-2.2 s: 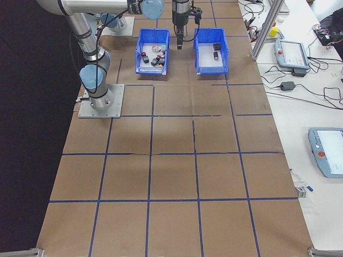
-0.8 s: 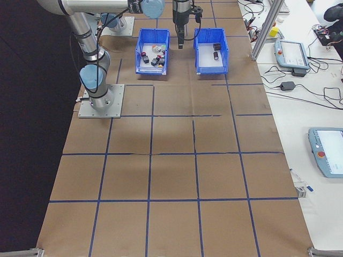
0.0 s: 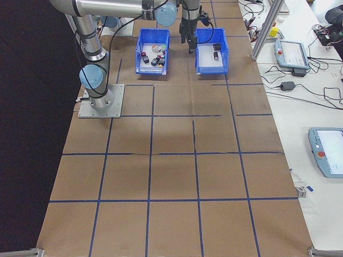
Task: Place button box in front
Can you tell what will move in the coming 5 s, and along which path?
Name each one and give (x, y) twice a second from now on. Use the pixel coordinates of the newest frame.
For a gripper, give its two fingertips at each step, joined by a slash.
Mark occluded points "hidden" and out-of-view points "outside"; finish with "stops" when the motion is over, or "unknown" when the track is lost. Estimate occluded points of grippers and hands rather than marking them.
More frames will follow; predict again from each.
blue bin of colored buttons: (153, 51) (153, 51) (153, 51) (153, 51) (153, 51) (153, 51) (153, 51) (156, 49) (161, 46) (166, 42) (182, 32)
blue bin with two dark parts: (211, 51) (211, 51) (211, 51) (211, 51) (211, 51) (211, 51) (211, 51) (216, 54) (226, 58) (235, 63) (232, 82)
robot's left gripper: (175, 6)/(176, 12) (167, 13)/(174, 18) (155, 20)/(166, 24) (144, 29)/(156, 30) (137, 36)/(149, 36) (134, 41)/(146, 40) (136, 44)/(146, 43) (142, 47)/(142, 47) (144, 44)/(144, 44) (155, 34)/(155, 34) (170, 28)/(170, 28)
robot's right gripper: (183, 44)/(190, 54) (193, 46)/(205, 52) (195, 39)/(210, 41) (196, 33)/(210, 33) (191, 34)/(205, 34) (191, 42)/(203, 41) (196, 45)/(198, 45) (202, 41)/(202, 41) (211, 41)/(211, 41) (219, 54)/(219, 54) (215, 72)/(216, 72)

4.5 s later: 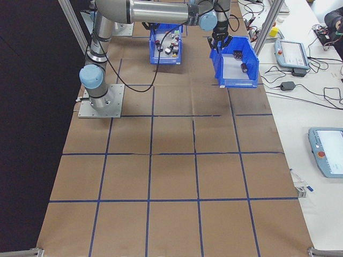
blue bin of colored buttons: (166, 42) (181, 33) (191, 36) (200, 42) (209, 48) (211, 50) stops
blue bin with two dark parts: (235, 63) (232, 81) (221, 86) (209, 88) (197, 91) (190, 91) (184, 90) (178, 85) (173, 77) (167, 69) (163, 61)
robot's left gripper: (155, 34)/(155, 34) (170, 28)/(170, 28) (185, 33)/(185, 33) (194, 41)/(194, 41) (196, 45)/(196, 45) (192, 45)/(204, 44) (192, 45)/(204, 43) (180, 29)/(193, 30) (168, 5)/(179, 9) outside outside
robot's right gripper: (219, 54)/(219, 54) (215, 71)/(216, 71) (203, 80)/(204, 80) (189, 82)/(190, 82) (180, 81)/(181, 81) (173, 81)/(174, 81) (168, 80)/(169, 80) (162, 77)/(163, 77) (159, 70)/(160, 70) (154, 59)/(155, 59) (149, 52)/(150, 52)

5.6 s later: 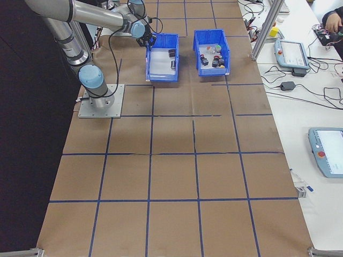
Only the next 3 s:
robot's right gripper: (149, 51)/(151, 50) (143, 49)/(155, 48) (145, 46)/(158, 44) (149, 42)/(163, 43) (162, 46)/(174, 49) (173, 43)/(177, 52) (180, 40)/(179, 51)

